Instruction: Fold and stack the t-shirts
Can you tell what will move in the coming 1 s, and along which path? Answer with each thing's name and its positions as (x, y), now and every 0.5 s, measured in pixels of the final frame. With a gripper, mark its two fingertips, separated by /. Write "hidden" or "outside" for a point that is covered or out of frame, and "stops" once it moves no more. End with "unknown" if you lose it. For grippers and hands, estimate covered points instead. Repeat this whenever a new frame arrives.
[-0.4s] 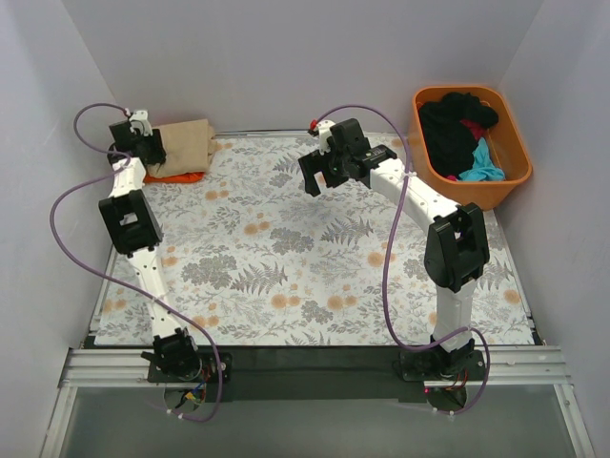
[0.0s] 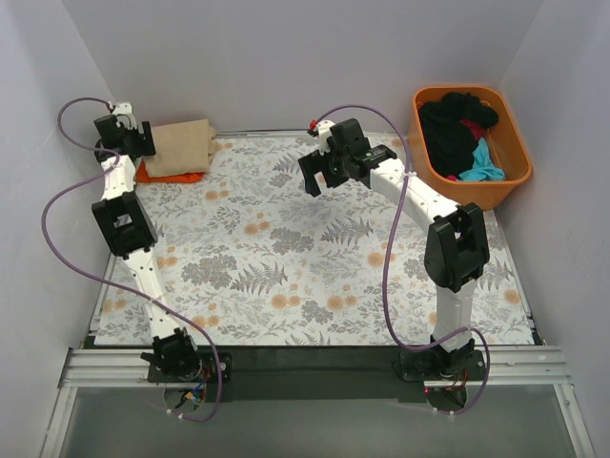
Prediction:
robot's left gripper: (125, 148)/(150, 145) (118, 129)/(147, 125) (200, 123)/(231, 122)
robot's right gripper: (307, 189)/(334, 174) (312, 191)/(338, 175) (364, 173)/(394, 161)

